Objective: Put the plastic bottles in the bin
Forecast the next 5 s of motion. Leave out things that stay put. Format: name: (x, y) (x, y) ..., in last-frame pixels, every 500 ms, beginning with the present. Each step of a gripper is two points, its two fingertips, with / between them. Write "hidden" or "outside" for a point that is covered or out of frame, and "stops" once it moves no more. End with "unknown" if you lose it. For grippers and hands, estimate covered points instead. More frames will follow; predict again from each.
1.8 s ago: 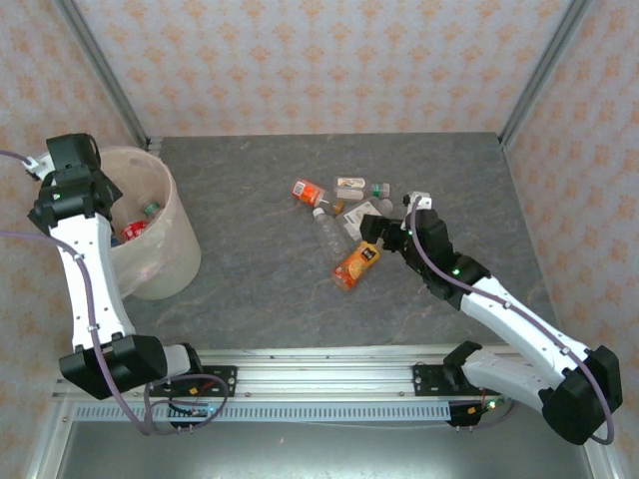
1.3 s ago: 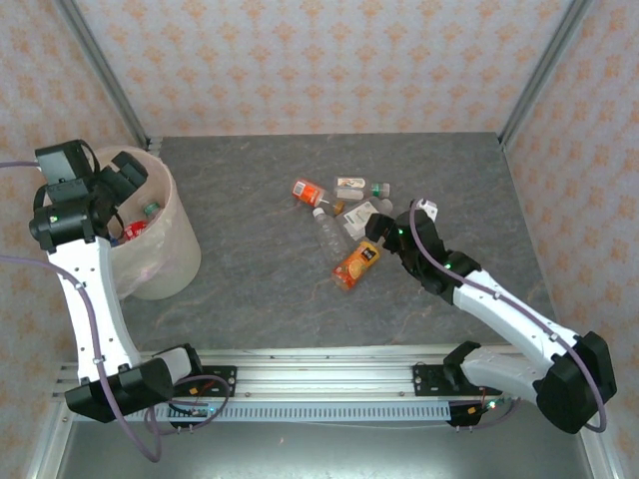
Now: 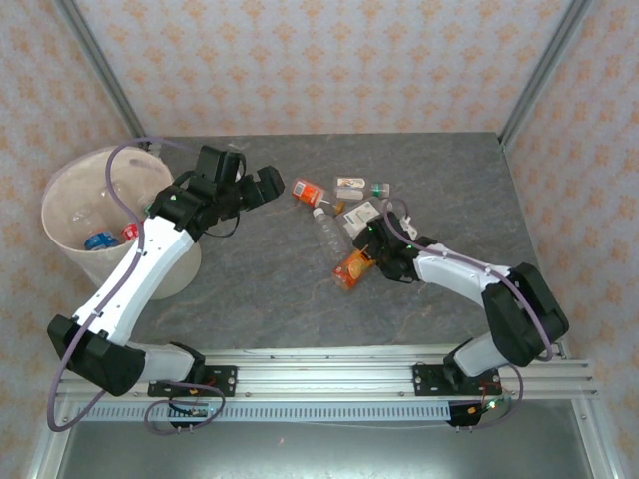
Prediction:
bottle with orange cap and yellow-orange label: (363, 258) (367, 266) (375, 237) (351, 215) (331, 198) (323, 193) (274, 176) (166, 160) (82, 172) (91, 197) (108, 210)
robot's left gripper: (241, 198)/(275, 182) (240, 202)/(274, 186) (272, 202)/(304, 195) (317, 214)/(338, 226) (333, 205)/(343, 220) (337, 207)/(342, 215) (282, 183)/(296, 186) (161, 166)/(181, 160) (78, 193)/(98, 183) (81, 223)/(107, 209) (79, 227)/(119, 205)
robot's right gripper: (364, 242)/(388, 262) (369, 248)/(382, 261) (373, 220)/(387, 227) (349, 183)/(359, 186) (319, 184)/(327, 182) (311, 179)/(322, 175) (335, 163)/(356, 166) (349, 170)/(377, 180) (355, 170)/(383, 181) stops

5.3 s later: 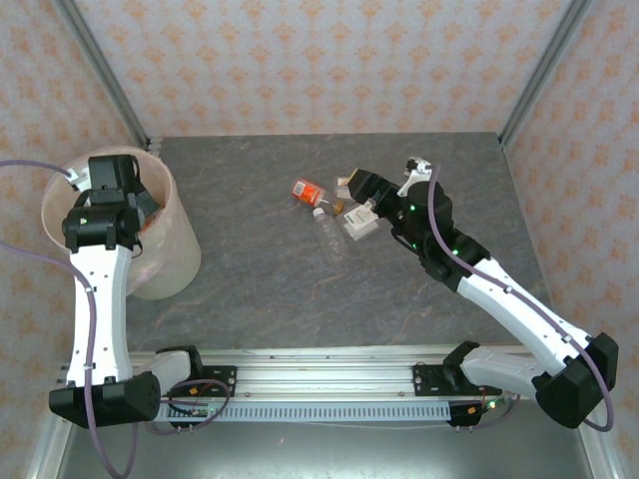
clear unlabelled bottle with white cap: (332, 236) (332, 236) (332, 236) (332, 236) (326, 237) (324, 239) (323, 235) (315, 222) (299, 199) (227, 163) (113, 160)
robot's left gripper: (87, 225)/(130, 200) (145, 198)/(177, 171) (237, 203)/(270, 186) (285, 222)/(319, 209) (309, 234)/(338, 224) (313, 245)/(339, 239) (316, 244)/(335, 241) (308, 234)/(327, 231) (291, 208)/(310, 204) (219, 171)/(240, 164) (113, 167)/(135, 153)
robot's right gripper: (356, 173)/(385, 186) (359, 176)/(387, 189) (393, 200)/(422, 220) (403, 211)/(433, 231) (401, 213)/(432, 233) (402, 214)/(432, 234) (401, 214)/(432, 234) (398, 217)/(429, 236) (396, 214)/(427, 234) (392, 211)/(422, 231) (388, 209)/(418, 229)

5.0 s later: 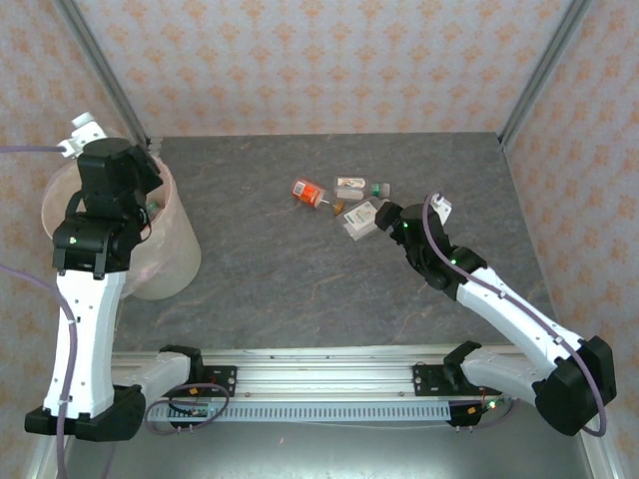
clear unlabelled bottle with white cap: (113, 160) (110, 182) (136, 197) (147, 204) (147, 204) hidden hidden hidden hidden hidden hidden
square clear bottle with white label: (363, 218) (363, 218) (363, 218) (363, 218) (363, 218) (363, 218) (372, 239) (374, 246) (374, 237) (375, 226) (352, 217)
robot's left gripper: (111, 167)/(134, 154) (99, 196)/(123, 171) (116, 192)/(143, 158) (159, 179)/(182, 150) (175, 185)/(196, 161) (177, 190)/(199, 167) (178, 190)/(200, 169) (179, 190)/(200, 168) (179, 191)/(201, 170) (205, 199)/(227, 180) (256, 194)/(281, 182)
robot's right gripper: (388, 209)/(418, 229) (388, 209)/(418, 229) (389, 209)/(419, 228) (378, 213)/(406, 233) (346, 209)/(377, 223) (345, 213)/(374, 229) (360, 244)/(393, 253) (357, 252)/(390, 260) (359, 257)/(387, 262) (361, 245)/(389, 248) (342, 239)/(366, 234)

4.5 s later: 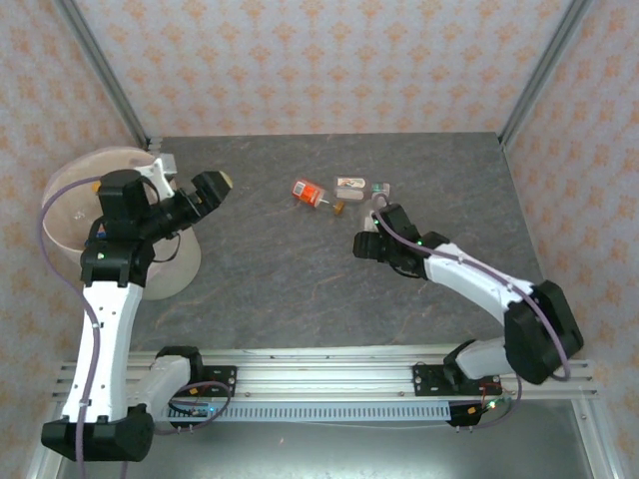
square clear bottle with white label: (375, 226) (352, 217) (329, 208) (315, 202) (307, 197) (272, 185) (171, 173) (115, 185) (126, 193) (131, 198) (132, 199)
robot's left gripper: (206, 199)/(228, 180) (256, 194)/(282, 182) (288, 204)/(319, 195) (301, 202)/(329, 196) (304, 200)/(322, 197) (260, 185)/(277, 178) (149, 178)/(171, 166) (85, 184)/(105, 166) (102, 186)/(118, 166) (96, 185)/(121, 152) (133, 179)/(156, 147)
robot's right gripper: (361, 245)/(389, 248) (342, 238)/(365, 234) (318, 232)/(338, 223) (310, 235)/(328, 225) (309, 232)/(327, 222) (321, 217)/(350, 207) (349, 207)/(384, 206) (355, 209)/(390, 209) (357, 208)/(393, 210) stops

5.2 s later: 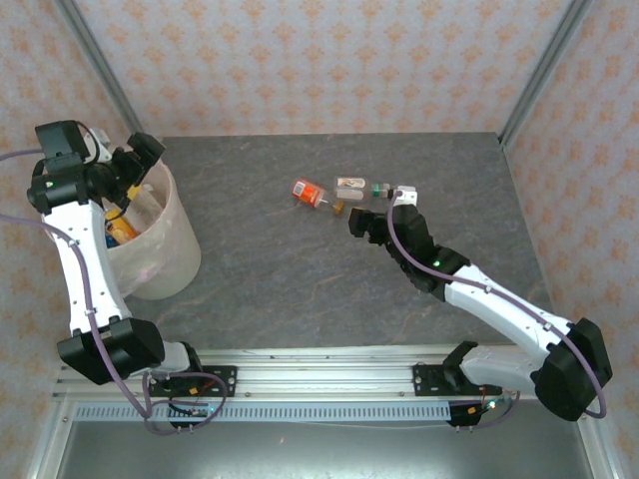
bottle with red-orange label and gold cap: (316, 196) (316, 196) (316, 196) (316, 196) (316, 196) (312, 198) (300, 196) (282, 186) (263, 175) (190, 168) (114, 169)
robot's left gripper: (138, 184)/(159, 152) (148, 170)/(169, 139) (233, 148)/(262, 127) (281, 179)/(313, 158) (295, 202)/(320, 182) (290, 205)/(310, 187) (292, 203)/(307, 193) (286, 203)/(303, 194) (265, 163)/(284, 153) (172, 148)/(197, 138) (59, 169)/(88, 155)
robot's right gripper: (359, 210)/(395, 213) (358, 212)/(394, 215) (363, 213)/(399, 217) (388, 219)/(425, 226) (394, 223)/(432, 230) (395, 225)/(433, 232) (393, 226)/(431, 233) (393, 225)/(430, 233) (384, 221)/(420, 228) (379, 224)/(416, 230) (372, 214)/(408, 221)

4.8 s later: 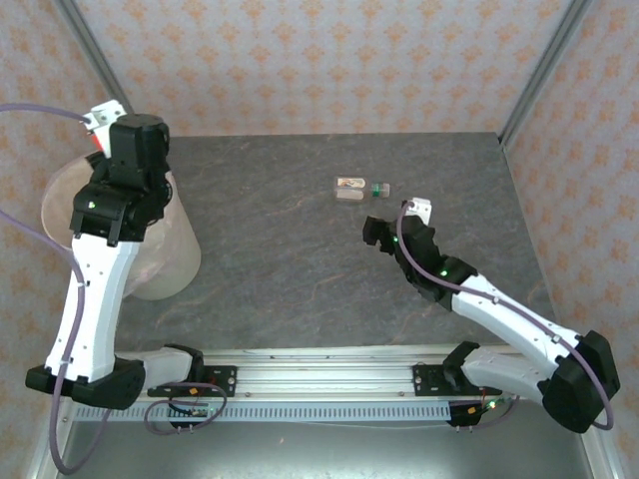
bottle with red-orange label and gold cap: (124, 165) (98, 176) (73, 188) (58, 195) (67, 205) (76, 215) (83, 224) (87, 231) stops
robot's left gripper: (104, 154)/(132, 142) (25, 198)/(53, 182) (15, 209)/(43, 193) (32, 198)/(61, 183) (21, 207)/(67, 180) (60, 214)/(93, 180) (68, 219)/(97, 184) (99, 200)/(125, 162) (203, 191)/(229, 166) (266, 217)/(297, 202) (253, 234)/(282, 216)
robot's right gripper: (375, 219)/(411, 225) (369, 215)/(405, 222) (364, 212)/(399, 220) (361, 214)/(396, 223) (359, 214)/(394, 222) (359, 215)/(394, 223) (359, 215)/(394, 223) (366, 210)/(400, 220) (385, 183)/(416, 201) (400, 179)/(423, 204) (384, 180)/(397, 209)

